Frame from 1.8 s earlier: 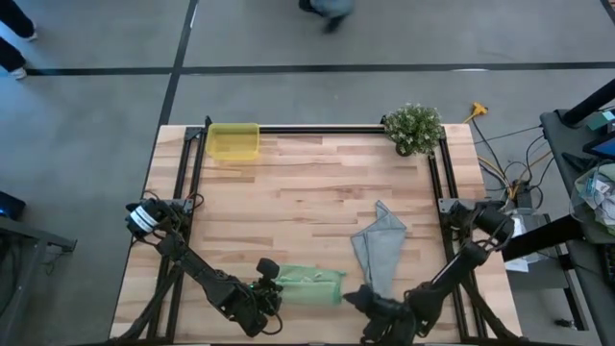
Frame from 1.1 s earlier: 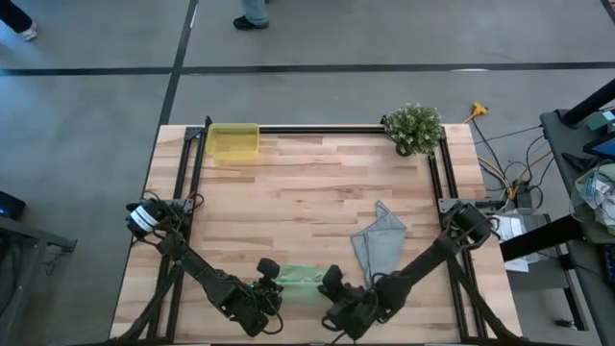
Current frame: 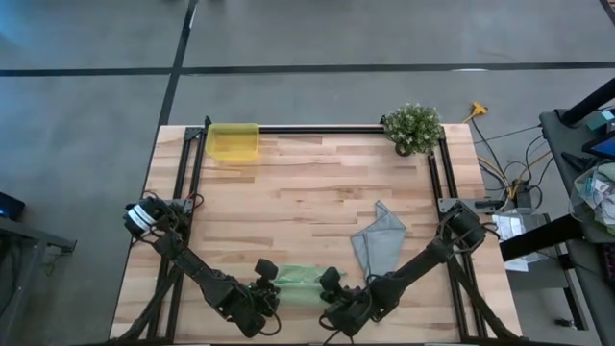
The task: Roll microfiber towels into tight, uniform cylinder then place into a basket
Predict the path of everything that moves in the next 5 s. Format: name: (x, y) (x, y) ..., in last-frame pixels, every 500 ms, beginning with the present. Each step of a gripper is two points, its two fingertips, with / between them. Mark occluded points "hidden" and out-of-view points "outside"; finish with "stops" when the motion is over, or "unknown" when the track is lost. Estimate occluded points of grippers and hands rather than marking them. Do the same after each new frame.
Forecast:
robot's left gripper: (277, 290)/(277, 291) (281, 283)/(278, 291) (302, 300)/(299, 308) (304, 286)/(304, 286) (308, 274)/(308, 274) (302, 286)/(302, 286) (301, 287)/(301, 287) (302, 292)/(302, 292) stops
robot's right gripper: (326, 298)/(326, 298) (326, 299)/(326, 299) (324, 299)/(324, 299) (323, 301)/(323, 301) (325, 298)/(325, 298) (324, 299)/(324, 299) (325, 299)/(325, 299) (324, 295)/(324, 295) (325, 290)/(325, 289) (332, 301)/(332, 301) (343, 310)/(343, 310)

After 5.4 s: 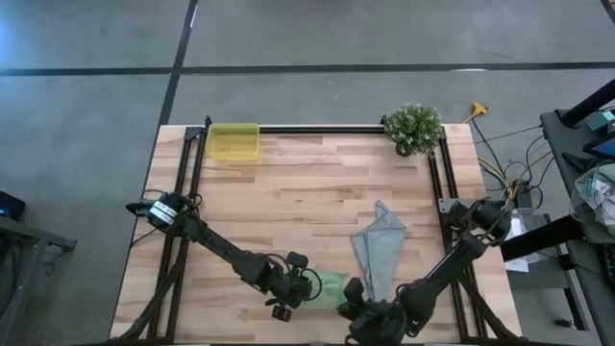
robot's right gripper: (339, 312)/(337, 309) (335, 323)/(331, 314) (327, 309)/(323, 302) (320, 307)/(317, 298) (322, 311)/(319, 301) (323, 306)/(320, 296) (323, 306)/(320, 296) (320, 303)/(317, 294) (319, 304)/(317, 294) (321, 306)/(318, 296) (324, 315)/(320, 305)

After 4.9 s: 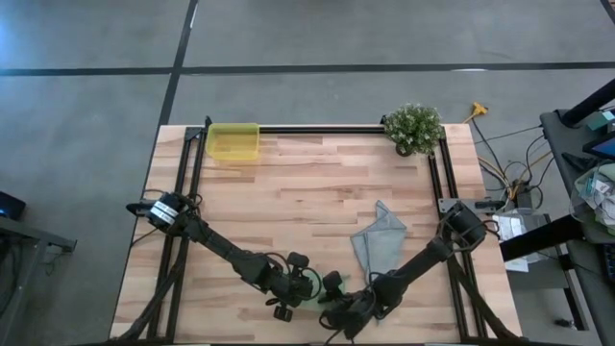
robot's left gripper: (305, 292)/(305, 292) (305, 292)/(305, 292) (305, 292)/(305, 292) (305, 292)/(305, 292) (306, 292)/(306, 292) (307, 291)/(307, 291) (295, 293)/(295, 293) (290, 319)/(290, 319) (296, 319)/(294, 324) (299, 315)/(297, 321) (306, 303)/(303, 309)
robot's right gripper: (323, 313)/(319, 304) (325, 314)/(322, 308) (329, 307)/(329, 307) (317, 296)/(317, 296) (317, 300)/(317, 300) (318, 298)/(318, 298) (316, 299)/(316, 299) (312, 299)/(312, 299) (312, 294)/(312, 294) stops

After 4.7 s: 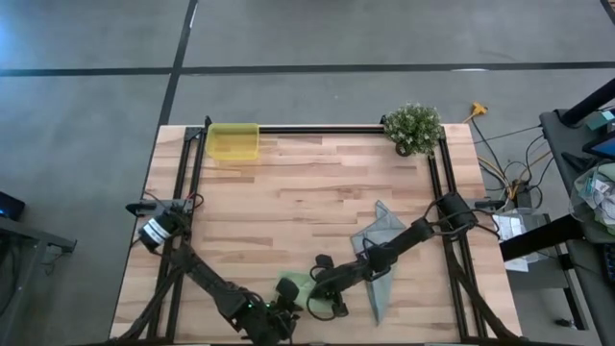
green microfiber towel: (309, 292) (309, 292) (308, 291) (308, 291) (308, 291) (308, 290) (309, 287) (310, 284) (311, 281) stops
robot's left gripper: (303, 309)/(300, 315) (306, 301)/(304, 307) (309, 294)/(307, 300) (310, 288)/(309, 294) (309, 282)/(309, 289) (308, 275)/(308, 282) (309, 273)/(309, 279) stops
robot's right gripper: (311, 292)/(311, 292) (311, 294)/(311, 294) (311, 295)/(311, 295) (312, 298)/(312, 298) (313, 300)/(313, 300) (315, 305)/(315, 305) (316, 295)/(316, 294) (321, 298)/(317, 290) (331, 297)/(328, 289) (339, 312)/(336, 305) (329, 299)/(326, 295)

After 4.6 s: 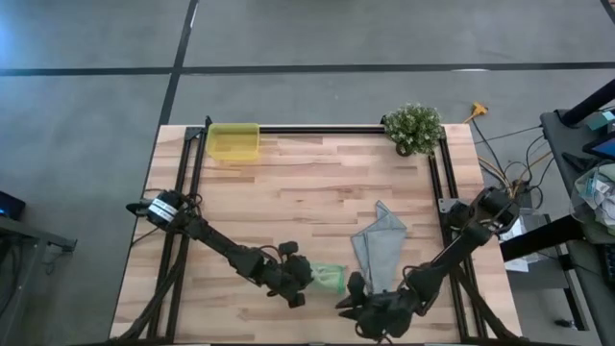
gray microfiber towel: (380, 252) (380, 252) (380, 252) (380, 252) (380, 252) (380, 252) (380, 252) (379, 254) (377, 262) (377, 267) (376, 273)
robot's right gripper: (338, 313)/(335, 307) (332, 301)/(327, 297) (348, 293)/(341, 297) (346, 286)/(339, 293) (343, 288)/(336, 296) (339, 290)/(331, 297) (335, 290)/(329, 295) (331, 285)/(328, 286) (329, 291)/(328, 291) (329, 295)/(329, 295) (334, 282)/(334, 281)

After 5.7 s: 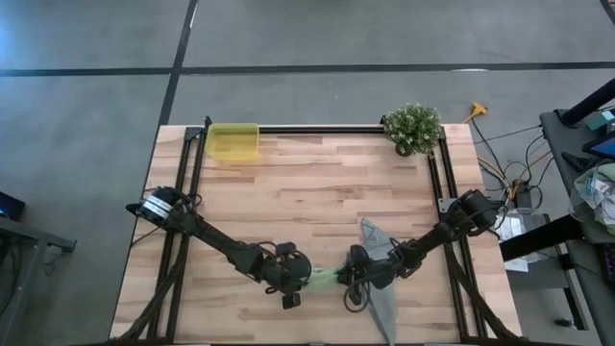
green microfiber towel: (310, 278) (310, 277) (310, 275) (310, 273) (310, 272) (310, 271) (313, 270) (314, 273) (316, 276) (304, 254) (284, 214)
robot's left gripper: (301, 279)/(302, 285) (298, 284)/(297, 290) (289, 296)/(286, 302) (294, 309)/(292, 313) (309, 291)/(307, 297) (311, 263)/(308, 275) (313, 261)/(311, 272) (308, 279)/(308, 280) (305, 283)/(305, 285) (301, 285)/(301, 287) (281, 229)/(281, 231)
robot's right gripper: (332, 279)/(332, 279) (333, 279)/(333, 279) (333, 279)/(333, 279) (333, 279)/(333, 278) (333, 279)/(333, 279) (333, 280)/(333, 279) (333, 283)/(333, 282) (336, 284)/(336, 281) (349, 291)/(345, 278) (350, 297)/(346, 283) (353, 300)/(349, 286)

